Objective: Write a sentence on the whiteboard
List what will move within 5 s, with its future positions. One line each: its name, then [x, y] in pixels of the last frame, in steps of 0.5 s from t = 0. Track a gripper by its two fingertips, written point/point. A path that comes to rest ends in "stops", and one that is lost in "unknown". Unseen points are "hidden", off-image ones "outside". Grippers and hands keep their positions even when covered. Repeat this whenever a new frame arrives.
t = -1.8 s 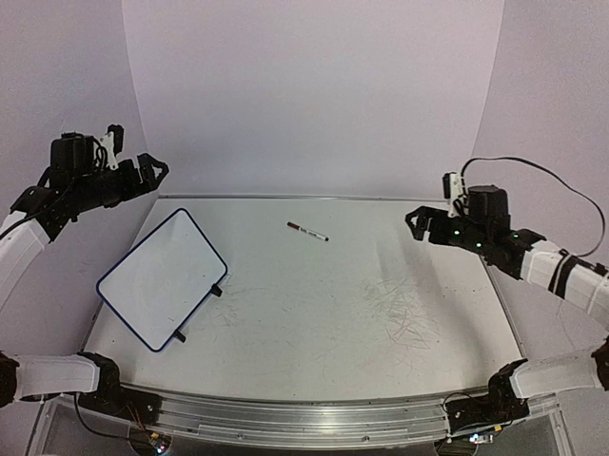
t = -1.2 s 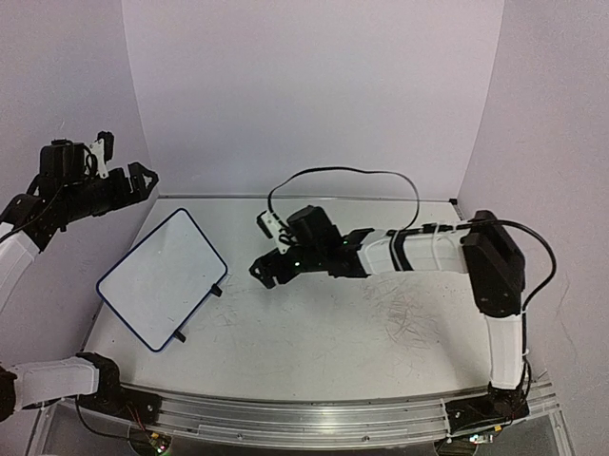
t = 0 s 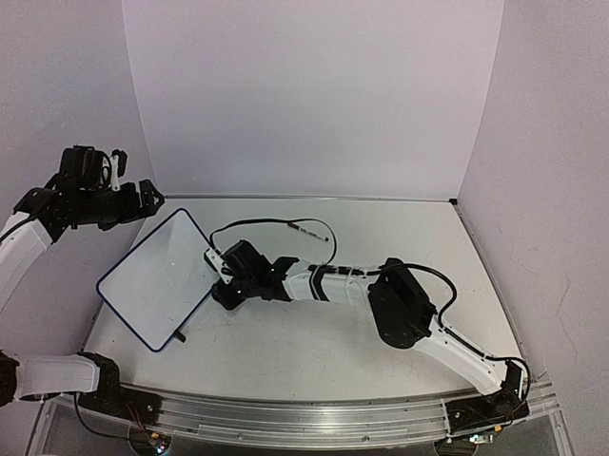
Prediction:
blue-framed whiteboard: [163, 279] [161, 277] [191, 274] [288, 267] [352, 267] [374, 269] stops
white marker pen: [309, 232] [309, 232] [309, 232] hidden [309, 232] [309, 232] [309, 232] [309, 232] [303, 237] [289, 244] [271, 250]
dark red marker cap: [293, 225] [293, 225] [293, 225] [293, 225] [293, 225] [293, 225] hidden hidden hidden [271, 245] [252, 258]
left gripper: [164, 199]/[163, 201] [161, 195]/[160, 198] [159, 194]/[159, 197] [163, 194]/[163, 197] [193, 211]/[193, 210] [248, 239]/[247, 235] [304, 229]/[302, 225] [331, 215]/[329, 211] [324, 220]/[321, 216] [302, 236]/[298, 230] [271, 258]/[266, 250]
right gripper: [213, 294]/[220, 287] [213, 293]/[217, 288] [240, 297]/[244, 293] [324, 307]/[329, 305] [379, 315]/[384, 313] [388, 314]/[400, 313] [413, 288]/[420, 285] [422, 284]/[427, 281] [425, 280]/[431, 278] [428, 274]/[433, 272] [426, 269]/[431, 267]

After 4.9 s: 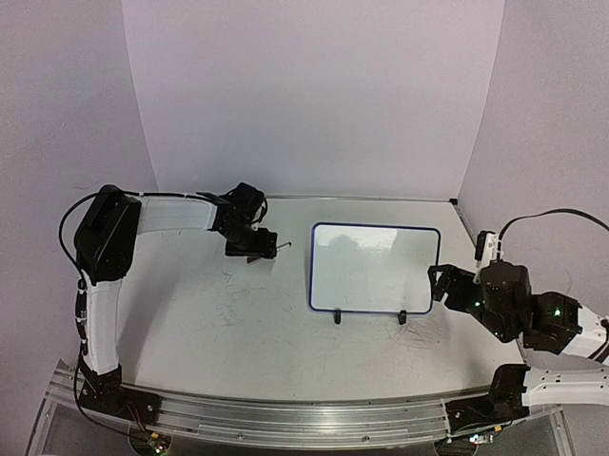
white marker pen: [271, 251] [271, 250] [270, 250] [241, 244] [263, 238] [295, 262] [324, 297] [327, 301] [332, 299] [336, 296] [337, 294]
dark red marker cap: [253, 258] hidden hidden hidden [257, 262] [276, 283] [303, 312] [305, 317] [308, 316] [310, 314] [312, 310]
left gripper: [275, 256]/[270, 247] [265, 261]/[260, 253] [260, 265]/[253, 259] [234, 266]/[230, 263] [248, 267]/[246, 263] [275, 288]/[273, 284] [301, 315]/[299, 312] [303, 321]/[302, 317] [307, 323]/[304, 317] [309, 321]/[306, 315] [311, 316]/[309, 311]
right gripper: [428, 270]/[433, 268] [416, 276]/[421, 274] [403, 286]/[407, 284] [393, 260]/[397, 258] [352, 245]/[355, 242] [333, 268]/[334, 263] [324, 303]/[323, 297] [324, 309]/[324, 303] [325, 302]/[325, 297] stops

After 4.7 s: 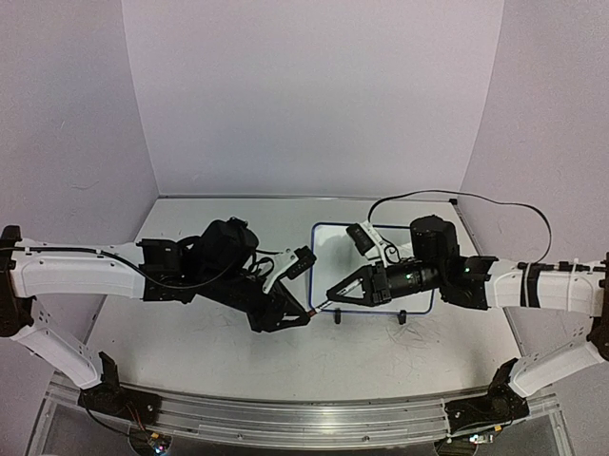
white marker pen: [338, 295] [336, 294] [329, 295] [321, 299] [320, 303] [331, 306] [330, 306] [329, 305] [355, 286] [404, 243] [440, 216]
left gripper: [309, 319]/[307, 314] [312, 313]/[310, 309] [308, 312]/[305, 307] [299, 315]/[297, 310] [298, 319]/[296, 314] [301, 325]/[299, 320] [303, 324]/[300, 320] [304, 323]/[301, 319] [294, 316]/[291, 312] [259, 310]/[256, 307] [240, 306]/[233, 304]
right gripper: [328, 296]/[327, 292] [330, 304]/[331, 298] [328, 312]/[328, 307] [327, 310]/[328, 305] [326, 313]/[326, 308] [324, 310]/[323, 305] [321, 311]/[320, 306] [319, 311]/[319, 307] [346, 290]/[346, 285] [399, 245]/[400, 241] [436, 218]/[438, 214]

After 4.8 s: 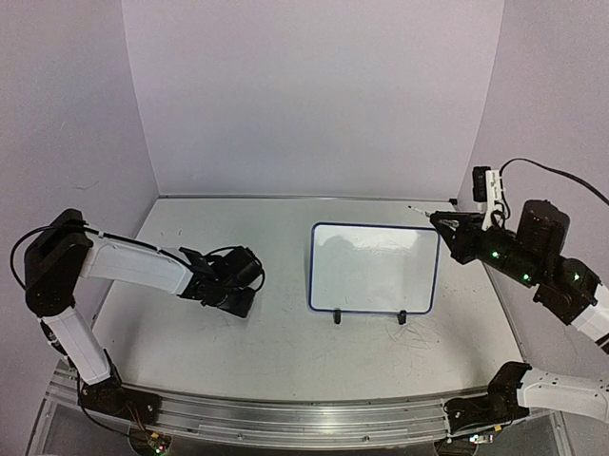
white marker pen: [434, 217] [451, 215] [448, 220] [428, 233] [400, 239] [367, 242] [356, 245] [358, 244] [355, 247] [351, 247] [348, 249]
left gripper: [239, 306]/[234, 304] [242, 307]/[231, 303] [250, 290]/[239, 285] [254, 263]/[250, 258] [253, 235]/[252, 231] [262, 219]/[262, 215] [283, 227]/[282, 223] [295, 234]/[294, 229] [304, 241]/[303, 235] [312, 248]/[311, 242] [315, 252]/[313, 247]
right gripper: [430, 219]/[432, 215] [446, 217]/[449, 213] [444, 221]/[446, 217] [424, 234]/[427, 230] [396, 239]/[398, 236] [363, 243]/[366, 239] [352, 246]/[355, 242] [354, 244]/[358, 240] [349, 247]/[353, 243] [344, 247]/[348, 244] [341, 249]/[345, 245]

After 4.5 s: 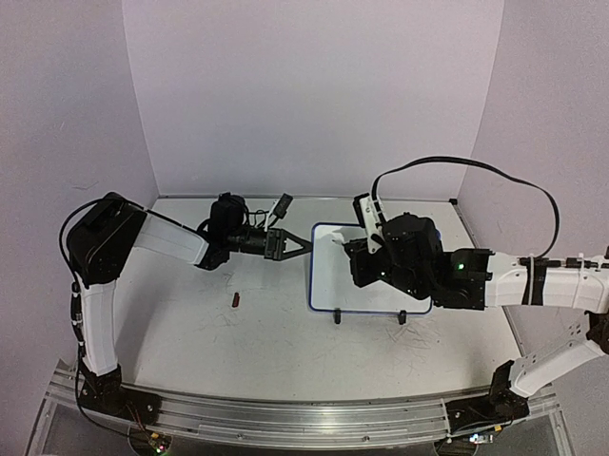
white marker pen: [350, 247] [348, 249] [345, 251] [343, 254] [347, 256] [352, 258] [351, 265] [347, 263] [345, 262] stops
left gripper: [313, 249]/[311, 243] [315, 252]/[313, 247] [316, 255]/[315, 251] [318, 258]/[317, 255] [318, 262]/[317, 258] stops
right gripper: [344, 247]/[347, 243] [341, 249]/[345, 245] [338, 251]/[342, 247] [336, 253]/[340, 249] [343, 256]/[346, 252] [349, 260]/[353, 255] [348, 266]/[352, 262] [343, 264]/[347, 260] [340, 263]/[344, 258] stops

